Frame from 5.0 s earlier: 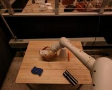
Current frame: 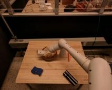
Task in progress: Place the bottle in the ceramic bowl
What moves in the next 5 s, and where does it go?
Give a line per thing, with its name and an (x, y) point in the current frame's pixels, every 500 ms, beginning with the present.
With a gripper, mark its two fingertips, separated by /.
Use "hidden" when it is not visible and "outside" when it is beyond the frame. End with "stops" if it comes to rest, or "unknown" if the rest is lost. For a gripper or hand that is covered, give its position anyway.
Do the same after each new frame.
robot's right gripper: (44, 54)/(44, 52) (44, 54)/(44, 52) (44, 54)/(44, 52) (44, 54)/(44, 52) (44, 54)/(44, 52) (43, 55)/(43, 52) (43, 55)/(43, 52) (43, 56)/(43, 52) (43, 57)/(43, 51) stops

